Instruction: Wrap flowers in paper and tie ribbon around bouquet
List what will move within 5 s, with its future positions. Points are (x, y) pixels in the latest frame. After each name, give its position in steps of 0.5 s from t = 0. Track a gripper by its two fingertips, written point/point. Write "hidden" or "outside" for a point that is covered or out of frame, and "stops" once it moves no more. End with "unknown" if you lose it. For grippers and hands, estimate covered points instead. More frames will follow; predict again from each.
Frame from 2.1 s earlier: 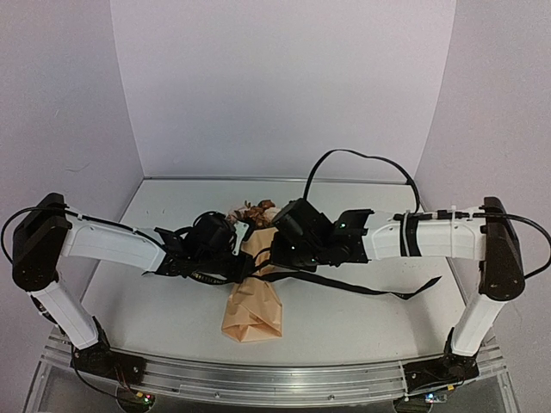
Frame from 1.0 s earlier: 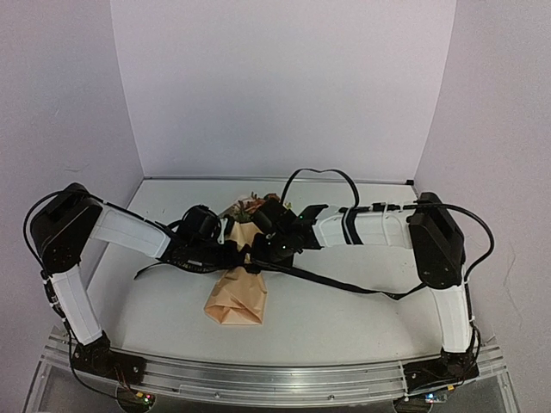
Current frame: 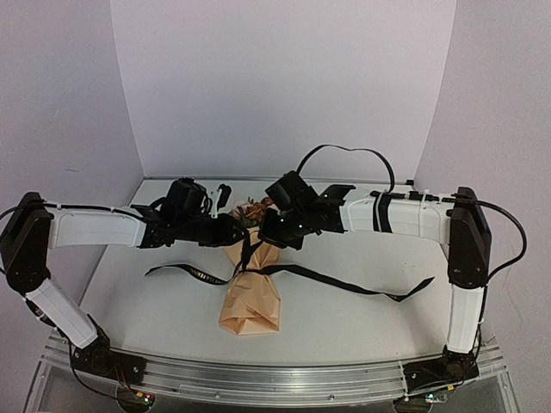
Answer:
left gripper: (247, 232)/(245, 237) (245, 245)/(242, 249) (244, 236)/(242, 240) (245, 237)/(243, 241) (260, 248)/(256, 254) (254, 242)/(251, 248) (257, 249)/(254, 255) (258, 257)/(254, 262) stops
right gripper: (259, 235)/(263, 239) (264, 243)/(268, 247) (264, 241)/(267, 245) (266, 234)/(269, 239) (265, 235)/(269, 241) (265, 234)/(269, 239) (265, 233)/(269, 238) (265, 232)/(269, 238) (280, 242)/(284, 247) (326, 266)/(330, 272) (359, 283)/(364, 288)

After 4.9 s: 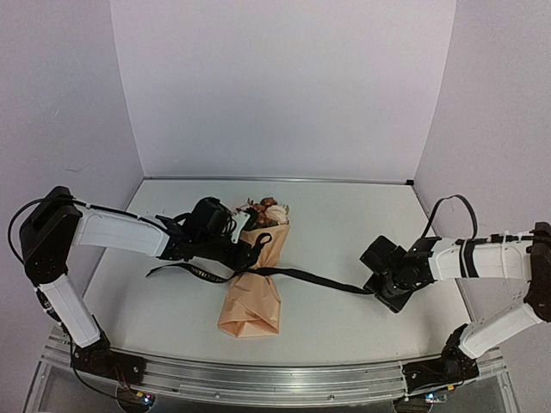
black printed ribbon: (282, 272) (267, 268) (253, 265) (240, 263) stops
left gripper: (257, 259)/(252, 265) (256, 260)/(252, 265) (256, 260)/(252, 266) (253, 264)/(250, 269) (253, 272)/(251, 276) (252, 270)/(250, 275) (252, 267)/(250, 272) (253, 266)/(250, 272) (253, 267)/(251, 272) (251, 263)/(249, 268) (236, 234)/(235, 240)
right gripper: (365, 287)/(369, 293) (322, 254)/(326, 258) (278, 220)/(283, 224) (240, 211)/(246, 215) (227, 226)/(231, 231) (229, 224)/(247, 237) (248, 233)/(267, 243) (255, 246)/(268, 251) (256, 250)/(265, 254) stops

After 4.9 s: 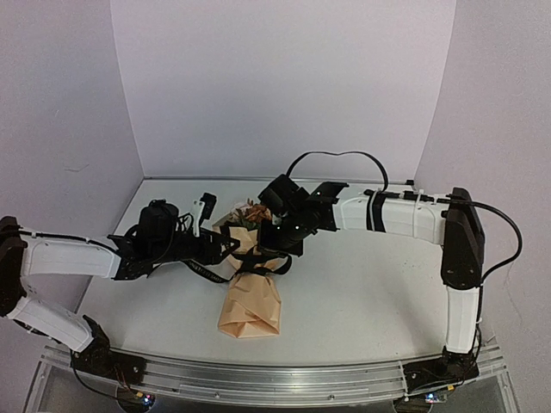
black printed ribbon: (237, 264) (237, 264) (237, 264) (237, 264) (239, 266) (242, 272) stops
left gripper: (239, 241)/(238, 245) (226, 216)/(224, 225) (232, 229)/(230, 234) (229, 229)/(226, 234) (242, 249)/(240, 255) (269, 291)/(266, 296) (281, 283)/(278, 291) (254, 249)/(250, 262) (231, 225)/(230, 230) (236, 231)/(233, 239) (240, 237)/(235, 248)
right gripper: (258, 250)/(263, 253) (258, 249)/(263, 252) (258, 249)/(263, 252) (259, 245)/(263, 249) (260, 236)/(264, 240) (257, 239)/(260, 244) (257, 240)/(261, 244) (256, 241)/(259, 245) (246, 242)/(249, 246) (245, 244)/(248, 248) (244, 246)/(248, 251)

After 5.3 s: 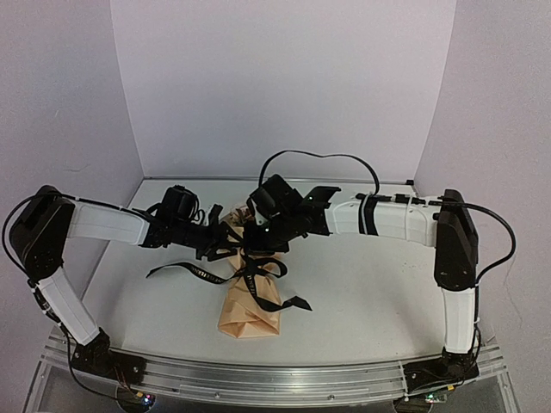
left gripper: (243, 240)/(237, 253) (246, 239)/(242, 254) (245, 239)/(242, 255) (246, 244)/(243, 258) (247, 249)/(243, 261) (245, 255)/(243, 259) (240, 256)/(238, 260) (237, 253)/(235, 256) (235, 247)/(232, 251) (232, 242)/(230, 246) (227, 246)/(225, 250)
right gripper: (244, 248)/(247, 252) (244, 251)/(248, 256) (242, 248)/(245, 252) (241, 251)/(244, 256) (239, 254)/(243, 258) (241, 258)/(245, 263) (248, 273)/(256, 286) (244, 284)/(253, 301) (256, 284)/(266, 305) (269, 282)/(280, 306) (273, 280)/(281, 297)

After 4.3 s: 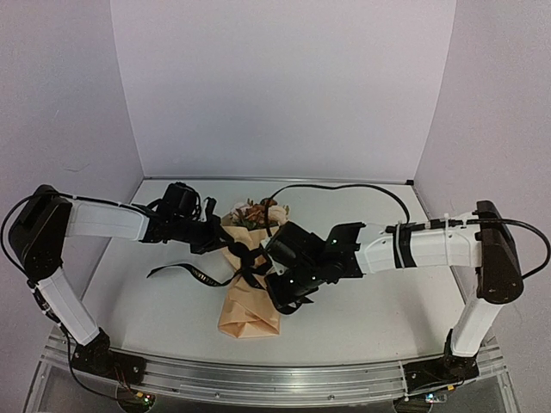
left gripper: (234, 240)/(232, 244) (229, 245)/(226, 249) (224, 249)/(221, 253) (219, 254)/(216, 258) (213, 260)/(210, 265) (207, 267)/(204, 271) stops
right gripper: (267, 283)/(279, 310) (272, 281)/(281, 300) (277, 278)/(283, 290) (280, 277)/(283, 282) (274, 282)/(278, 289) (268, 287)/(273, 295) (275, 281)/(280, 288) (280, 278)/(284, 285) (274, 279)/(280, 287) (268, 280)/(274, 288) (266, 279)/(271, 287)

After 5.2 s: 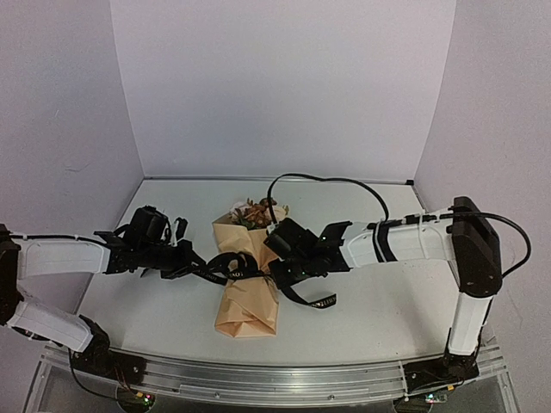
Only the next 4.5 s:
left gripper: (206, 262)/(203, 267) (203, 270)/(201, 275) (203, 269)/(201, 274) (204, 268)/(201, 272) (204, 267)/(201, 271) (200, 264)/(197, 269) (218, 239)/(216, 243) (237, 241)/(232, 246) (242, 253)/(233, 260) (242, 256)/(233, 262)
right gripper: (273, 277)/(278, 285) (254, 274)/(262, 286) (244, 281)/(256, 294) (244, 270)/(254, 286) (247, 272)/(255, 284) (242, 270)/(247, 277) (241, 273)/(245, 278) (243, 270)/(247, 276) (245, 266)/(249, 271) (244, 265)/(249, 270)

